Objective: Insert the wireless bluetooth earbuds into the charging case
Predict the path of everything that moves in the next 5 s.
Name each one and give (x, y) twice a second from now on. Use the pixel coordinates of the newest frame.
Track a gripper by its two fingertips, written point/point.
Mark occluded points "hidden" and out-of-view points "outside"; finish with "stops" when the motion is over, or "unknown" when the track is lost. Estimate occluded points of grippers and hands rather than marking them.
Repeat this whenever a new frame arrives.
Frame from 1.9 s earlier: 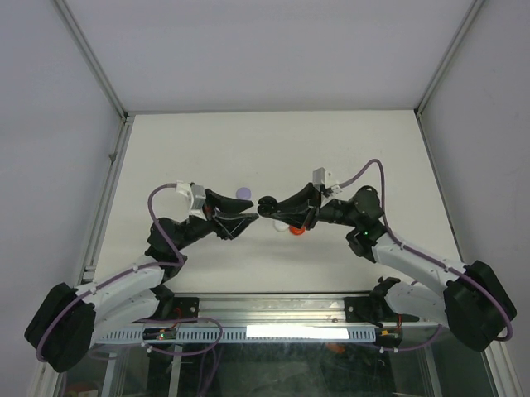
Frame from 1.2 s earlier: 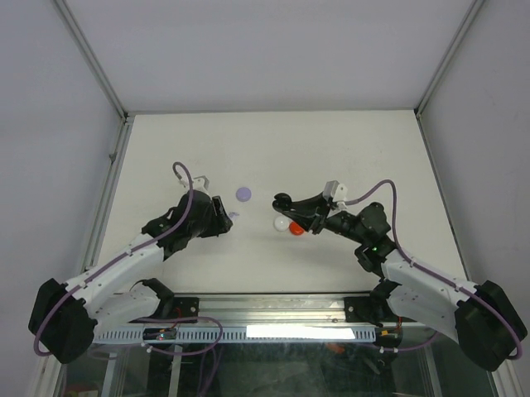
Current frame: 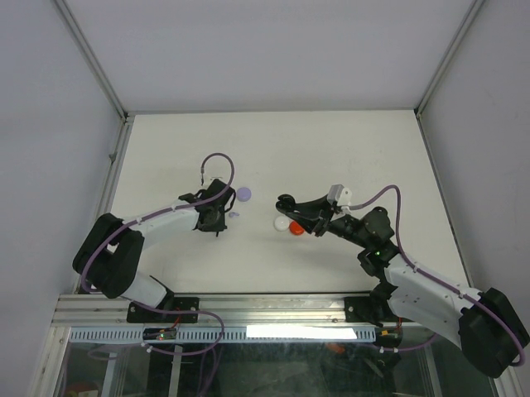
black charging case: (286, 203) (286, 201) (284, 195) (280, 191) (277, 192) stops
black earbud: (218, 234) hidden (243, 192) (253, 194) hidden hidden hidden hidden hidden hidden hidden
robot's left gripper: (215, 229)/(218, 228) (222, 204)/(225, 204) (237, 185)/(240, 186) (253, 185)/(254, 188) (270, 195)/(271, 198) (272, 190)/(273, 193) (271, 187)/(272, 191) (270, 188)/(272, 192) (270, 191)/(271, 195) (269, 192)/(271, 199) (261, 189)/(268, 201)
robot's right gripper: (286, 210)/(289, 205) (287, 209)/(289, 204) (285, 203)/(288, 198) (281, 197)/(283, 192) (277, 199)/(279, 194) stops

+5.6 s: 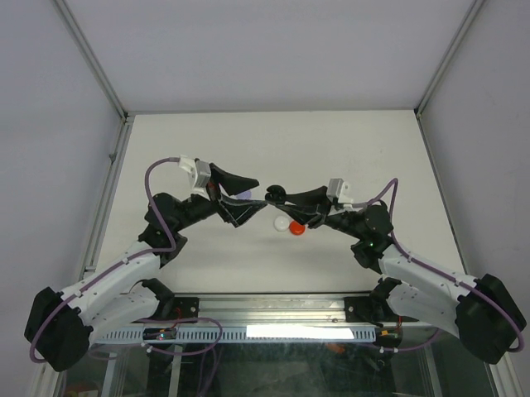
black charging case: (276, 194) (275, 198) (270, 203) (287, 198) (309, 199) (312, 204) (311, 208) stops
robot's left gripper: (258, 182)/(266, 201) (271, 187)/(275, 201) (274, 192)/(274, 206) (261, 183)/(270, 193) (226, 188)/(251, 189) (220, 195)/(246, 194) (225, 193)/(249, 194) (230, 192)/(250, 197) (236, 193)/(250, 199) (251, 199)/(261, 207) (265, 202)/(270, 215)
robot's right gripper: (277, 202)/(279, 196) (275, 206)/(277, 200) (272, 207)/(274, 201) (281, 209)/(283, 205) (316, 196)/(320, 196) (311, 207)/(314, 209) (310, 207)/(319, 211) (315, 205)/(326, 209) (313, 205)/(324, 209) (308, 202)/(319, 203) (299, 199)/(308, 195)

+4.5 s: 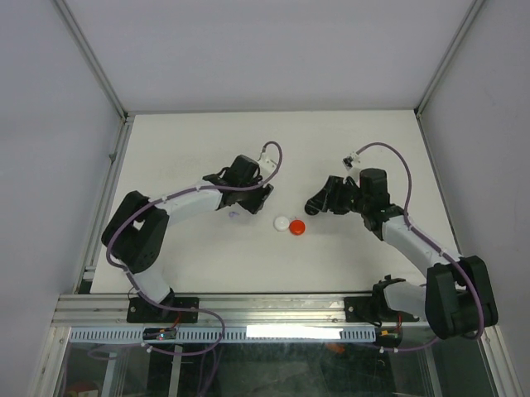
robot's left gripper: (251, 199)/(261, 207) (266, 202)/(270, 216) (277, 204)/(277, 220) (280, 205)/(278, 221) (280, 206)/(278, 222) (276, 201)/(277, 222) (259, 189)/(272, 210) (265, 186)/(273, 204) (276, 193)/(280, 210) (276, 193)/(280, 206) (272, 181)/(277, 193)
robot's right gripper: (308, 202)/(319, 202) (299, 199)/(307, 196) (281, 211)/(287, 206) (277, 214)/(282, 210) (278, 216)/(280, 214) (280, 215)/(281, 212) (282, 201)/(284, 197) (285, 195)/(286, 191) (281, 206)/(282, 201) (281, 209)/(281, 204) (280, 217)/(280, 212)

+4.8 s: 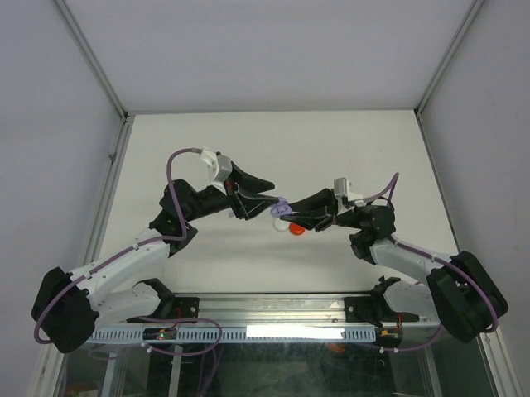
robot's left gripper: (274, 185)/(278, 197) (264, 178)/(273, 191) (234, 191)/(251, 194) (224, 200)/(244, 199) (222, 209)/(239, 209) (216, 216)/(233, 217) (226, 201)/(243, 205) (225, 210)/(240, 216) (229, 214)/(241, 219) (228, 216)/(239, 220) (229, 213)/(237, 216)
robot's right gripper: (280, 212)/(281, 207) (280, 214)/(280, 209) (283, 212)/(284, 207) (287, 217)/(288, 212) (287, 218)/(288, 213) stops

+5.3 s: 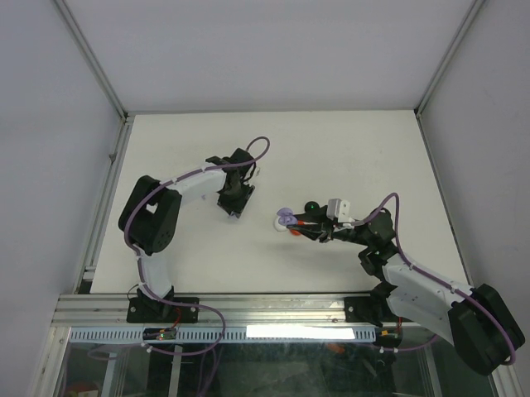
purple charging case: (287, 217) (284, 215) (281, 212) (283, 197) (284, 190) (285, 187) stops
robot's left gripper: (231, 213)/(239, 217) (231, 215)/(235, 217) (238, 196)/(242, 197) (249, 178)/(253, 179) (262, 174)/(266, 174) (274, 178)/(278, 178) (280, 181)/(283, 181) (282, 181)/(285, 181) (282, 182)/(285, 182) (282, 185)/(285, 185) (281, 184)/(289, 185)
robot's right gripper: (287, 222)/(288, 217) (287, 223)/(288, 218) (282, 220)/(283, 216) (282, 201)/(284, 197) (283, 194)/(286, 190) (283, 192)/(286, 188) stops

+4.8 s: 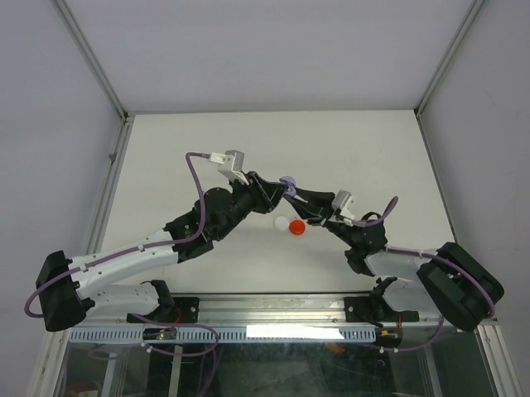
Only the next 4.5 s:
purple charging case: (287, 186) (290, 184) (296, 187) (303, 193) (306, 195) (307, 195) (303, 194) (298, 192) (293, 191) (287, 187)
purple earbud: hidden (288, 187) (294, 190) (301, 197) (305, 198) (306, 198) (301, 197) (296, 196) (291, 194) (286, 190)
robot's left gripper: (281, 185)/(287, 185) (274, 187)/(284, 187) (240, 181)/(259, 180) (199, 184)/(217, 182) (192, 190)/(206, 190) (199, 194)/(208, 193) (206, 194)/(210, 194) (224, 179)/(227, 179) (252, 182)/(256, 182) (273, 180)/(276, 181)
robot's right gripper: (286, 190)/(289, 186) (288, 188)/(291, 184) (294, 191)/(297, 187) (301, 199)/(305, 195) (305, 200)/(308, 196) (305, 199)/(308, 196) (304, 201)/(307, 197) (299, 200)/(302, 196) (291, 195)/(294, 191) (284, 191)/(287, 187)

